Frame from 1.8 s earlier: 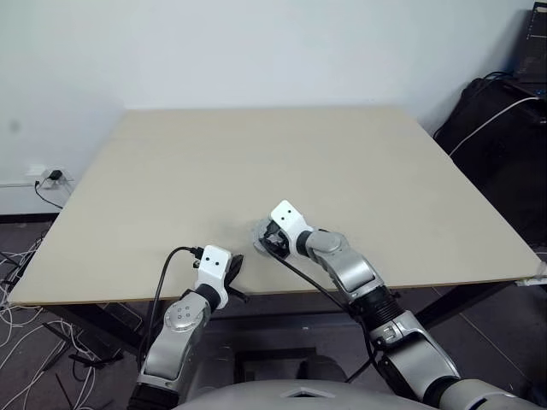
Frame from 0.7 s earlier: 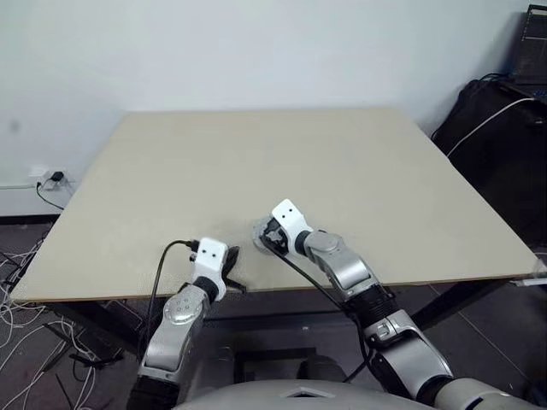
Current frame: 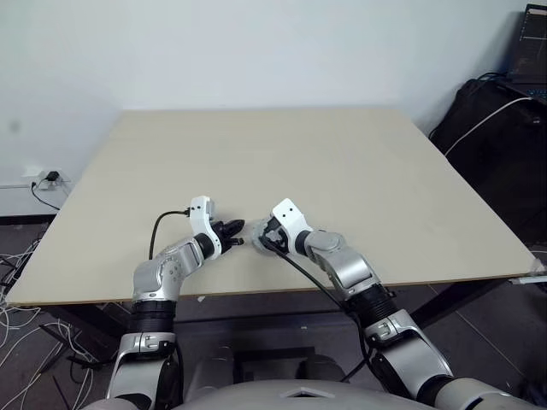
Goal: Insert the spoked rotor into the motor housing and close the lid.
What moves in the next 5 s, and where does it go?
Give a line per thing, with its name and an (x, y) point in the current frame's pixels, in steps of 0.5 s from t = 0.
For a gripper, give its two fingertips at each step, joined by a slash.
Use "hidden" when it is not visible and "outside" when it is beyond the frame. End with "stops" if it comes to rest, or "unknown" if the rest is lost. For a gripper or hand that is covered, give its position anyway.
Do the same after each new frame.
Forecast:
gray round lid: (269, 234) (270, 234) (272, 234) (273, 234) (273, 234) (273, 234) (270, 234) (268, 234) (266, 232) (263, 232) (264, 221)
gray round motor housing: (270, 239) (270, 239) (272, 239) (273, 240) (273, 240) (273, 240) (270, 241) (268, 241) (266, 239) (263, 239) (264, 229)
left gripper: (244, 221)/(232, 227) (258, 231)/(252, 236) (260, 228)/(256, 236) (262, 226)/(258, 237) (262, 225)/(259, 237) (262, 225)/(258, 237) (259, 225)/(256, 237) (257, 225)/(254, 237) (248, 223)/(243, 233) (223, 215)/(207, 221) (215, 218)/(209, 229)
right gripper: (259, 237)/(276, 219) (259, 237)/(276, 219) (272, 239)/(294, 223) (289, 241)/(315, 229) (286, 232)/(305, 233) (273, 230)/(283, 240) (272, 230)/(283, 246) (271, 238)/(280, 249) (273, 237)/(280, 249) (274, 237)/(280, 249) (276, 226)/(281, 239)

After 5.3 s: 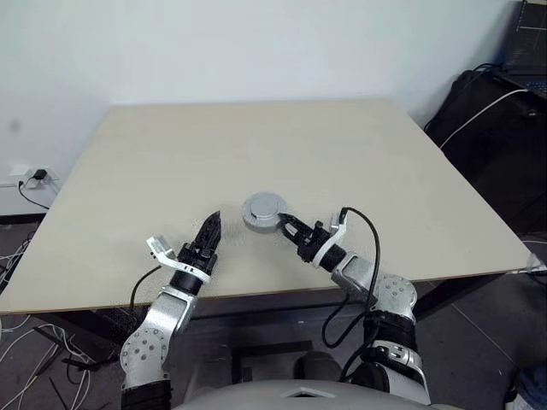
gray round lid: (264, 208) (258, 195) (246, 219) (245, 222) (236, 224) (219, 200) (217, 183) (216, 183) (215, 193) (215, 203) (217, 204)
gray round motor housing: (264, 215) (259, 202) (247, 226) (246, 229) (237, 230) (220, 206) (218, 189) (217, 189) (216, 199) (215, 209) (217, 210)
left gripper: (219, 211)/(220, 225) (239, 212)/(247, 230) (244, 215)/(249, 237) (245, 218)/(248, 237) (235, 221)/(237, 237) (219, 197)/(221, 212) (217, 179)/(219, 193) (219, 186)/(213, 199) (221, 208)/(204, 219) (223, 229)/(194, 239) (216, 233)/(182, 236)
right gripper: (278, 213)/(281, 225) (274, 201)/(277, 213) (263, 222)/(266, 234) (261, 226)/(265, 238) (269, 227)/(290, 225) (274, 237)/(301, 223) (280, 239)/(308, 225) (281, 240)/(309, 227) (282, 240)/(309, 229) (282, 241)/(309, 232) (309, 233)/(341, 229)

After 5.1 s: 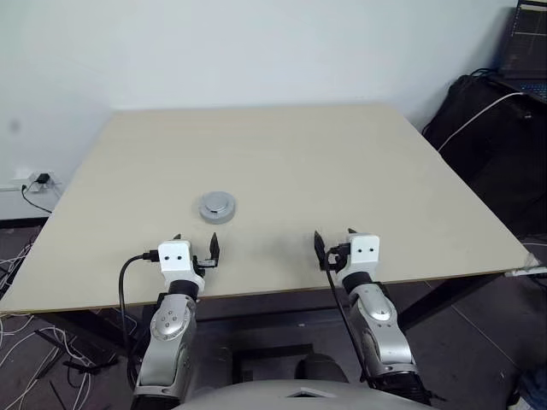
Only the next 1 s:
right gripper: (315, 231)/(349, 228) (327, 237)/(362, 237) (324, 237)/(358, 237)

